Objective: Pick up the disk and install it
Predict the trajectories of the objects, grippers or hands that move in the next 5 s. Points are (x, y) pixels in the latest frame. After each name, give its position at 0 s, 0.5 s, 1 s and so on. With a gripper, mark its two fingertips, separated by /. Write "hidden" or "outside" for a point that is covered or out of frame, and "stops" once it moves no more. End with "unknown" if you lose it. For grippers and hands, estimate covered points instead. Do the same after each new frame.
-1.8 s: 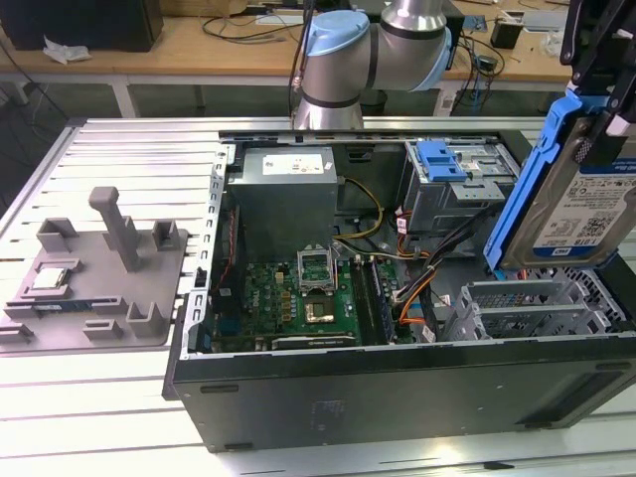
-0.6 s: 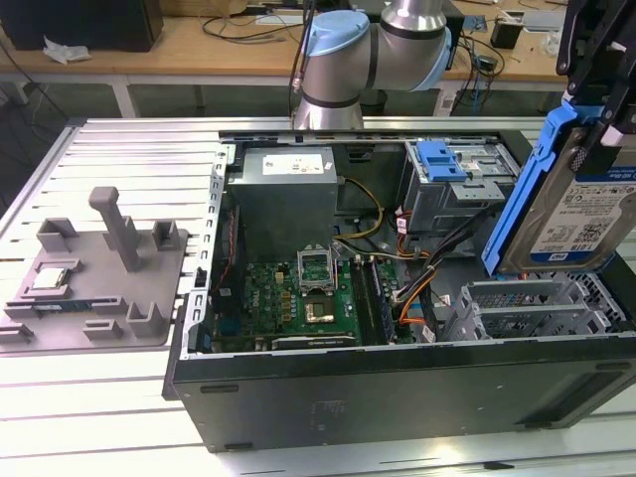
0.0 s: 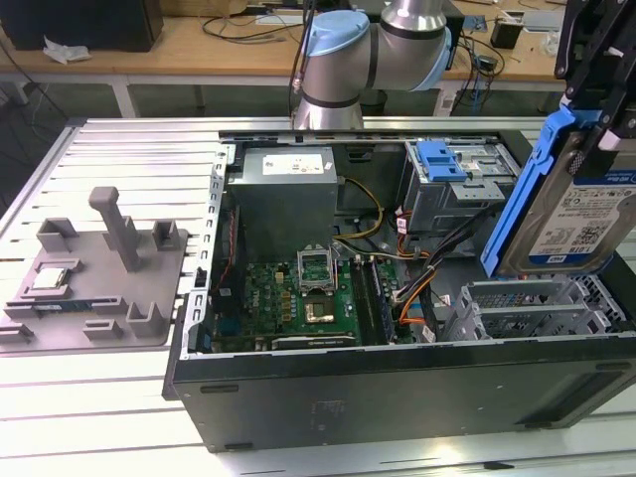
hard disk in blue caddy: (580, 197) (578, 200) (577, 203) (575, 206) (574, 208) (572, 211) (571, 213) (569, 216) (568, 218) (567, 220) (566, 222)
gripper: (562, 157)/(581, 177) (560, 160)/(579, 181) (558, 164)/(576, 184) (556, 167)/(574, 188) (554, 170)/(572, 191) (553, 173)/(570, 194) (551, 176)/(568, 197) (550, 178)/(567, 199) (548, 181)/(565, 202) stops

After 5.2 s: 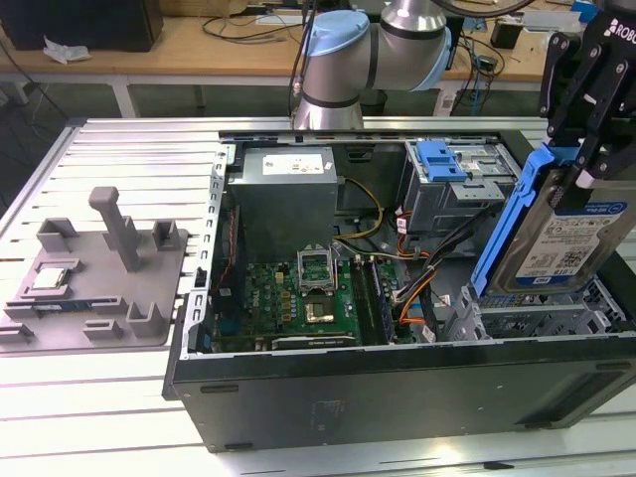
hard disk in blue caddy: (565, 224) (564, 226) (563, 229) (561, 231) (560, 233) (559, 235) (558, 237) (557, 239) (556, 241) (554, 244) (552, 247)
gripper: (546, 186)/(563, 207) (544, 189)/(561, 210) (543, 192)/(559, 213) (541, 194)/(558, 215) (540, 196)/(556, 217) (539, 198)/(555, 219) (540, 200)/(556, 221) (539, 202)/(555, 224) (538, 205)/(554, 226) (537, 208)/(552, 229) (535, 211)/(550, 232)

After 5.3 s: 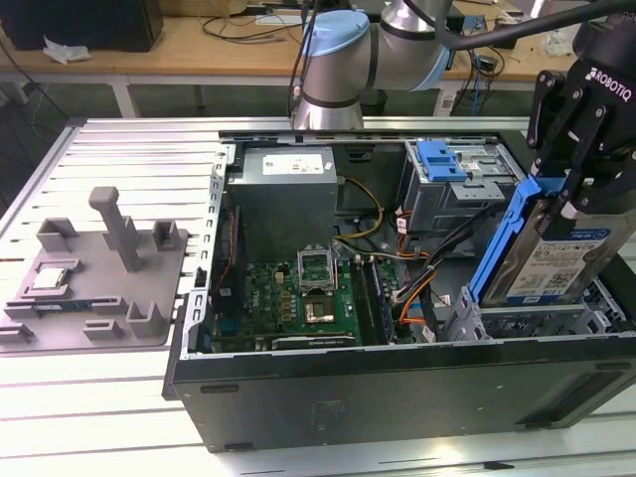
hard disk in blue caddy: (552, 248) (550, 252) (548, 255) (546, 258) (544, 261) (543, 263) (542, 264) (532, 282) (505, 332) stops
gripper: (534, 213)/(549, 234) (532, 216)/(547, 237) (530, 219)/(545, 241) (528, 224)/(542, 245) (526, 227)/(540, 248) (524, 230)/(538, 251) (524, 230)/(538, 251) (523, 227)/(540, 254) stops

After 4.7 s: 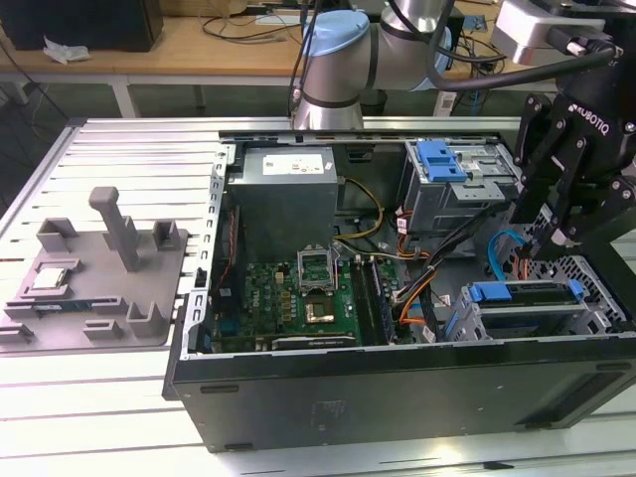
gripper: (521, 224)/(542, 257) (521, 224)/(542, 257) (517, 219)/(538, 249) (524, 217)/(545, 246) (532, 216)/(554, 244) (539, 214)/(560, 242) (546, 214)/(567, 240) (544, 210)/(566, 232) (546, 209)/(568, 230) (553, 209)/(575, 230) (557, 212)/(580, 232)

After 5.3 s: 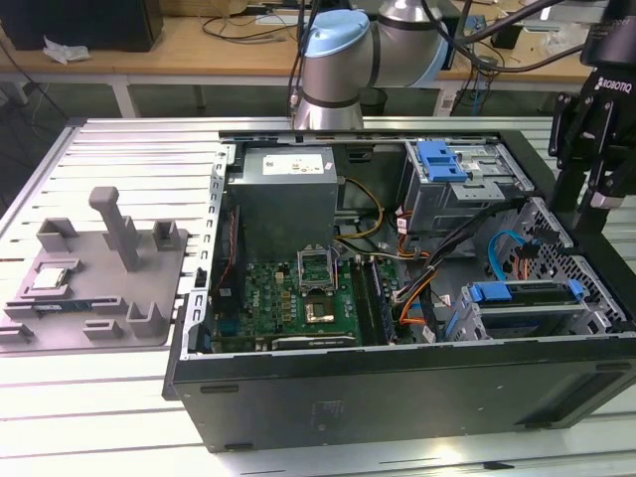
gripper: (560, 213)/(583, 232) (561, 207)/(583, 225) (558, 203)/(580, 220) (555, 201)/(575, 217) (554, 201)/(573, 216) (554, 205)/(565, 214) (550, 207)/(559, 217) (549, 211)/(558, 219) (543, 213)/(553, 222) (545, 215)/(555, 224) (547, 221)/(556, 229)

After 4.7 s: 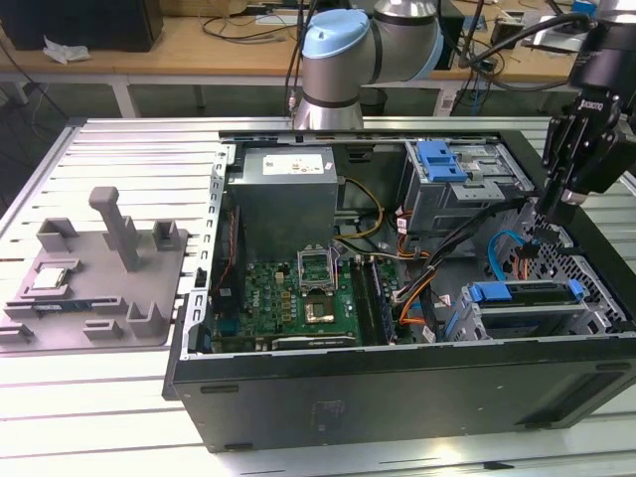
gripper: (545, 217)/(555, 225) (548, 221)/(557, 230) (542, 228)/(550, 236) (541, 231)/(550, 239) (544, 236)/(547, 239) stops

